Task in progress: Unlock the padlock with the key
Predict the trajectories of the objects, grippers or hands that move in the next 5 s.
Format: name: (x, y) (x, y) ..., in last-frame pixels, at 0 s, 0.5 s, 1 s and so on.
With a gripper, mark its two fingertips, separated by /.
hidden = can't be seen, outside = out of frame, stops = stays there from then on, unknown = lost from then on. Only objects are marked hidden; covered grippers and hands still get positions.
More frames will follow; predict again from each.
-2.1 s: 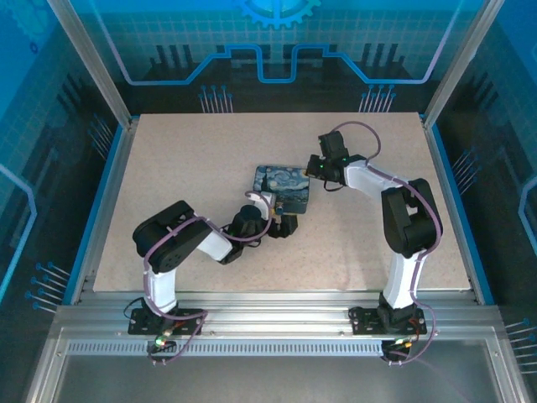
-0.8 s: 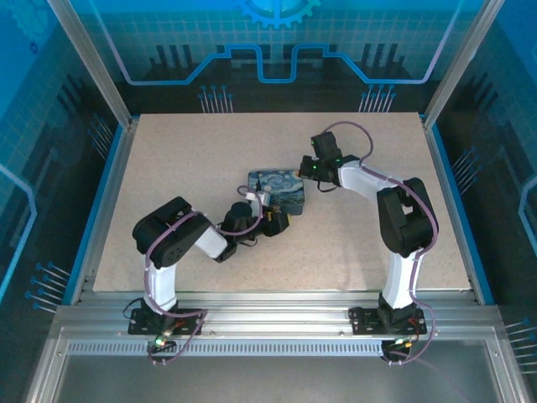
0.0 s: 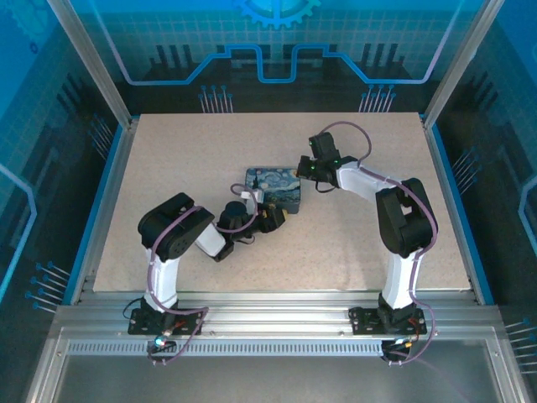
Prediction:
small blue padlock: hidden hidden hidden hidden hidden hidden hidden (268, 212) (278, 211) (284, 209) (286, 207)
robot's left gripper: (278, 213)/(285, 213) (272, 212)/(276, 212) (275, 211)/(283, 210) (276, 211)/(281, 210) (270, 212)/(275, 210) (267, 211)/(270, 210) (266, 212)/(267, 212) (266, 213)/(268, 212) (279, 212)/(280, 211) (285, 209)/(287, 208) (286, 208)/(287, 207)
robot's right gripper: (302, 170)/(303, 170) (300, 171)/(301, 171) (301, 170)/(301, 170) (300, 170)/(301, 170) (300, 175)/(300, 175) (300, 176)/(300, 176) (302, 179)/(302, 179) (314, 184)/(314, 184) (322, 198)/(322, 198) (323, 203)/(324, 203) (319, 203)/(320, 203)

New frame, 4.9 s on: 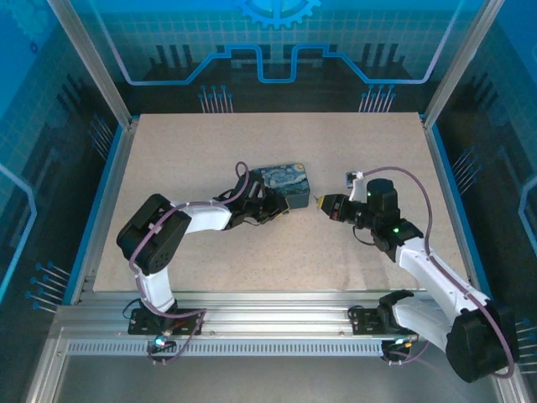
small blue padlock: (285, 207) (287, 207) (288, 204) (290, 202) stops
small metal key: (316, 199) (311, 217) (311, 208) (308, 205) (302, 213) (298, 211) (297, 208) stops
robot's left gripper: (286, 209)/(287, 207) (287, 207)/(289, 206) (289, 204)/(290, 203) (290, 201)/(291, 200) stops
robot's right gripper: (320, 200)/(320, 201) (313, 219)/(313, 219) (310, 208)/(310, 209) (314, 202)/(315, 202) (306, 216)/(306, 216) (300, 210)/(300, 210) stops

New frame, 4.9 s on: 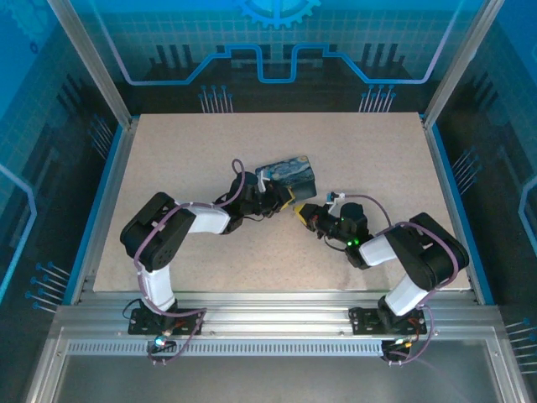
Starry Night tin box: (286, 181) (285, 179) (283, 178) (280, 177) (280, 180) (281, 185) (282, 190) stops
small blue padlock: (292, 198) (291, 197) (289, 197) (287, 197) (285, 200) (283, 205) (284, 209) (285, 210) (285, 210) hidden hidden
small metal key: (294, 206) (294, 203) (292, 203) (290, 202) (288, 206) (285, 211) (285, 215) (286, 217) (286, 217) hidden hidden
robot's left gripper: (292, 198)/(293, 197) (292, 196)/(293, 195) (290, 199)/(291, 198) (288, 197)/(289, 195) (287, 198)/(288, 196) (285, 203)/(286, 201) (283, 208)/(284, 207) stops
robot's right gripper: (296, 209)/(296, 209) (295, 207)/(296, 207) (294, 207)/(294, 207) (291, 203)/(291, 203) (290, 203)/(290, 204) (292, 205)/(292, 209) (305, 212)/(307, 217) (306, 217)/(312, 220) (290, 218)/(300, 216) (287, 220)/(298, 216) (284, 217)/(293, 214)

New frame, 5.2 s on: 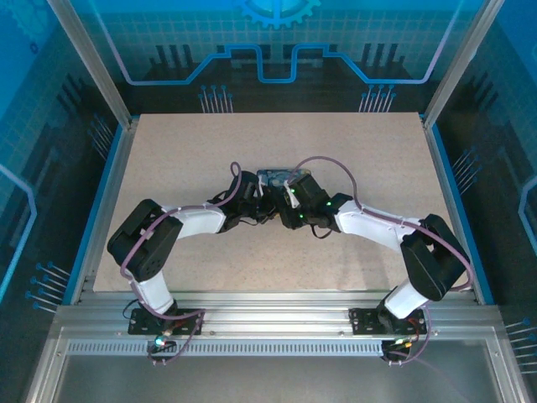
robot's left gripper: (286, 207)/(288, 206) (286, 207)/(288, 206) (285, 209)/(286, 208) (280, 217)/(285, 212) (272, 215)/(279, 209) (262, 210)/(268, 203) (259, 207)/(266, 200) (257, 203)/(264, 196) (257, 203)/(265, 195) (251, 209)/(267, 195) (240, 230)/(259, 216)
robot's right gripper: (285, 217)/(292, 214) (287, 216)/(287, 215) (285, 218)/(286, 218) (283, 224)/(284, 224) (281, 227)/(282, 227) (283, 229)/(283, 229) (286, 229)/(287, 229) stops

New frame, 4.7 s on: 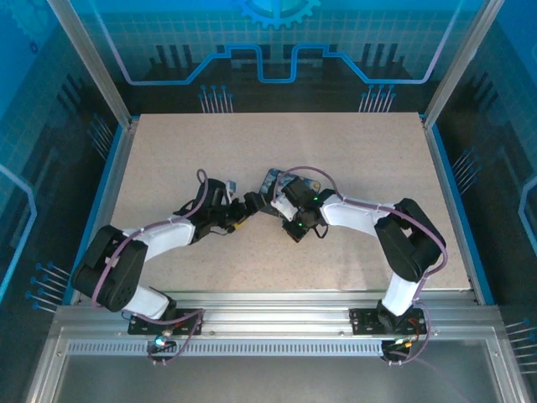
small metal key: hidden hidden hidden hidden hidden hidden hidden hidden (355, 213) (349, 213) (343, 212)
robot's left gripper: (246, 219)/(264, 205) (240, 229)/(259, 216) (240, 229)/(259, 216) (240, 230)/(259, 216) (240, 229)/(258, 216) (239, 229)/(257, 215) (233, 235)/(252, 221) (234, 226)/(254, 214) (235, 219)/(256, 207) stops
robot's right gripper: (291, 230)/(291, 230) (289, 231)/(289, 231) (288, 229)/(289, 229) (287, 227)/(287, 227) (286, 225)/(286, 225) (281, 223)/(281, 223) (287, 212)/(287, 211) (329, 196)/(330, 196) (355, 204)/(355, 204) (348, 209)/(349, 209) (337, 209)/(343, 210)

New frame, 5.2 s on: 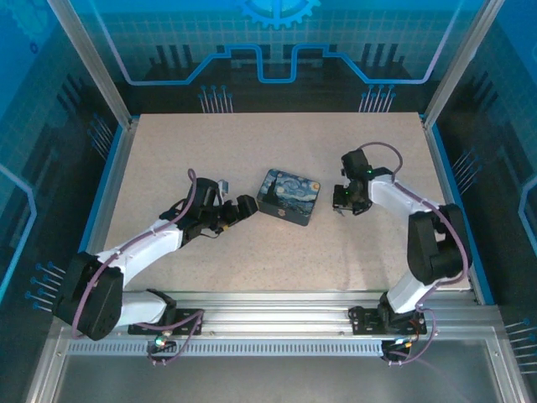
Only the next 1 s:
robot's left gripper: (234, 219)/(255, 208) (216, 201)/(240, 190) (174, 185)/(202, 178)
robot's right gripper: (338, 205)/(345, 205) (341, 195)/(366, 200) (362, 193)/(392, 199)

